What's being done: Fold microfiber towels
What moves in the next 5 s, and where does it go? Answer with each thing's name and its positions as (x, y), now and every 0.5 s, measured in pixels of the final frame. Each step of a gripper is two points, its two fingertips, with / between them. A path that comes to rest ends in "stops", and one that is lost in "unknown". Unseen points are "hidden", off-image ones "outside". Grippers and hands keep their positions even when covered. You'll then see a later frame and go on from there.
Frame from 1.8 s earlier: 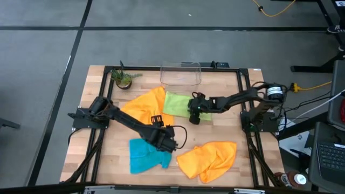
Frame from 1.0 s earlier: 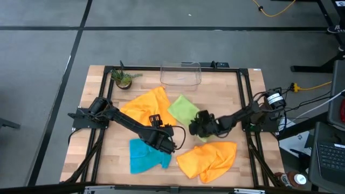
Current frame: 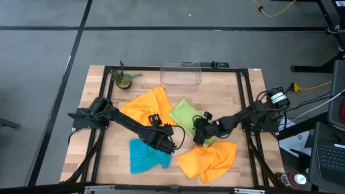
light green microfiber towel: (193, 123) (195, 117) (194, 119) (193, 121) (192, 121) (192, 116) stops
orange microfiber towel: (208, 161) (208, 161) (208, 161) (208, 161) (208, 161) (208, 161) (208, 161) (208, 161) (208, 162) (210, 167) (211, 171)
robot's left gripper: (161, 123)/(163, 130) (161, 123)/(163, 130) (161, 123)/(163, 130) (161, 123)/(163, 131) (161, 124)/(163, 131) (161, 124)/(164, 131) (168, 128)/(169, 136) (179, 134)/(179, 142) (179, 134)/(179, 142) (180, 134)/(179, 142) (184, 137)/(182, 144)
robot's right gripper: (193, 129)/(195, 125) (193, 121)/(196, 118) (189, 122)/(193, 121) (190, 127)/(191, 122) (193, 126)/(193, 121) (192, 121)/(194, 117) (189, 124)/(191, 120) (199, 142)/(201, 136) (202, 163)/(203, 158) (205, 166)/(205, 161) (202, 147)/(203, 142)

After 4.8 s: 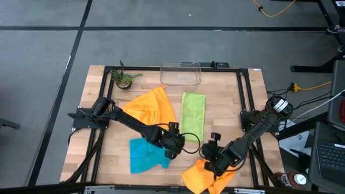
light green microfiber towel: (192, 117) (192, 117) (192, 118) (192, 119) (193, 122) (193, 135) (192, 141) (192, 140) (192, 138) stops
robot's left gripper: (181, 136)/(180, 143) (184, 134)/(182, 142) (182, 136)/(180, 143) (181, 136)/(180, 141) (180, 141)/(180, 141) (179, 153)/(179, 153) (180, 151)/(180, 151) (184, 133)/(184, 133) (185, 126)/(185, 126) (187, 121)/(187, 122) (188, 116)/(188, 120)
robot's right gripper: (202, 151)/(203, 146) (200, 144)/(202, 139) (200, 145)/(201, 140) (200, 145)/(200, 141) (199, 148)/(199, 148) (198, 157)/(198, 157) (201, 153)/(201, 153) (203, 138)/(203, 138) (203, 134)/(203, 134) (202, 133)/(204, 131) (202, 136)/(206, 131)

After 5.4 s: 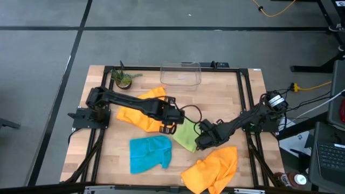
robot's left gripper: (173, 114)/(172, 119) (172, 119)/(171, 124) (172, 119)/(171, 124) (172, 117)/(171, 122) (173, 117)/(172, 122) (157, 117)/(156, 121) (163, 120)/(162, 124) (163, 113)/(163, 118) (163, 114)/(163, 119) (164, 116)/(165, 121) (173, 129)/(173, 134)
robot's right gripper: (204, 134)/(209, 131) (201, 134)/(206, 131) (203, 133)/(204, 132) (206, 137)/(206, 137) (205, 134)/(208, 132) (208, 136)/(211, 132) (202, 142)/(205, 139) (189, 136)/(191, 134) (189, 134)/(189, 131) (185, 133)/(186, 130) (193, 145)/(194, 141)

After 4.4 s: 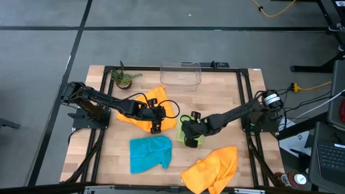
light green microfiber towel: (191, 130) (191, 130) (191, 130) (191, 130) (191, 130) (191, 130) (191, 130) (190, 134) (190, 137) (185, 149) (184, 151)
robot's left gripper: (163, 115)/(164, 120) (171, 127)/(171, 132) (180, 126)/(180, 130) (177, 132)/(176, 137) (179, 132)/(178, 140) (183, 136)/(182, 143) (182, 137)/(181, 144) (180, 137)/(179, 143) (179, 142)/(179, 142) (173, 160)/(173, 160) (178, 145)/(178, 145)
robot's right gripper: (185, 132)/(186, 128) (192, 142)/(193, 139) (199, 141)/(200, 137) (200, 140)/(201, 136) (198, 142)/(201, 134) (197, 145)/(199, 138) (198, 148)/(199, 141) (197, 147)/(198, 141) (197, 149)/(197, 148) (192, 164)/(193, 164) (195, 156)/(195, 156)

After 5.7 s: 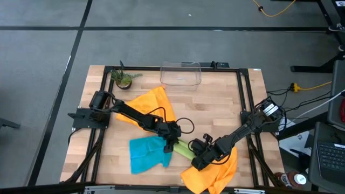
light green microfiber towel: (184, 150) (184, 150) (184, 150) (184, 150) (184, 150) (184, 150) (184, 150) (184, 149) (185, 149) (189, 141) (197, 117)
robot's left gripper: (179, 143)/(179, 143) (180, 139)/(180, 143) (173, 131)/(172, 135) (165, 132)/(165, 136) (162, 135)/(162, 140) stops
robot's right gripper: (195, 153)/(195, 151) (195, 153)/(197, 148) (194, 153)/(196, 148) (181, 160)/(182, 154) (179, 156)/(181, 150) (183, 163)/(184, 157) (180, 161)/(182, 150) (181, 156)/(184, 146) (183, 153)/(185, 145) (188, 139)/(188, 138) (197, 118)/(197, 118)

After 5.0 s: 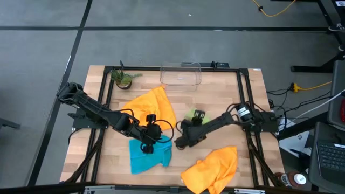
light green microfiber towel: (197, 117) (198, 82) (190, 74) (182, 74) (181, 77) stops
robot's left gripper: (163, 134)/(162, 139) (162, 133)/(162, 138) (161, 133)/(160, 138) (162, 129)/(162, 133) (161, 128)/(161, 133) (161, 128)/(161, 133) (161, 128)/(161, 132) (162, 126)/(162, 131) stops
robot's right gripper: (197, 118)/(197, 118) (200, 84)/(200, 83) (184, 71)/(184, 70) (179, 76)/(179, 75) (180, 82)/(179, 76) (176, 71)/(177, 66) (173, 77)/(173, 77) (174, 82)/(174, 82) (175, 85)/(175, 84) (175, 78)/(175, 78) (181, 84)/(181, 84)

